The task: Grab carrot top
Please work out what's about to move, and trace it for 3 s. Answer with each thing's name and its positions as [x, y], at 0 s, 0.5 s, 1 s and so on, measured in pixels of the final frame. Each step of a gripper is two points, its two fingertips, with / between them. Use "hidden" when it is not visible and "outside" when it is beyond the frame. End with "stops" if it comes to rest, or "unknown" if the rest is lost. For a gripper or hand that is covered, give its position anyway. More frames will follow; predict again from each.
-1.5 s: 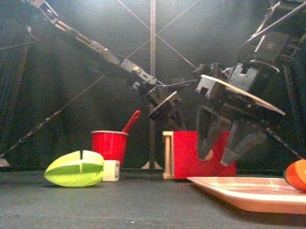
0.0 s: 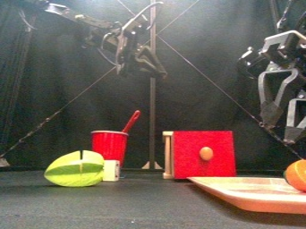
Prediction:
orange toy carrot top: [300, 175] [300, 175] [300, 175] [299, 175] [295, 176] [292, 176] [291, 176]
wooden tray: [270, 193] [270, 193] [270, 193] [268, 193] [263, 194] stops
left gripper: [163, 78]/[166, 75] [141, 69]/[143, 66] [118, 60]/[120, 57] [114, 59]/[115, 56] stops
right gripper: [267, 127]/[289, 142] [275, 137]/[297, 150] [283, 148]/[304, 157] [283, 163]/[304, 172] [279, 169]/[304, 179] [276, 174]/[304, 183] [274, 178]/[304, 185]

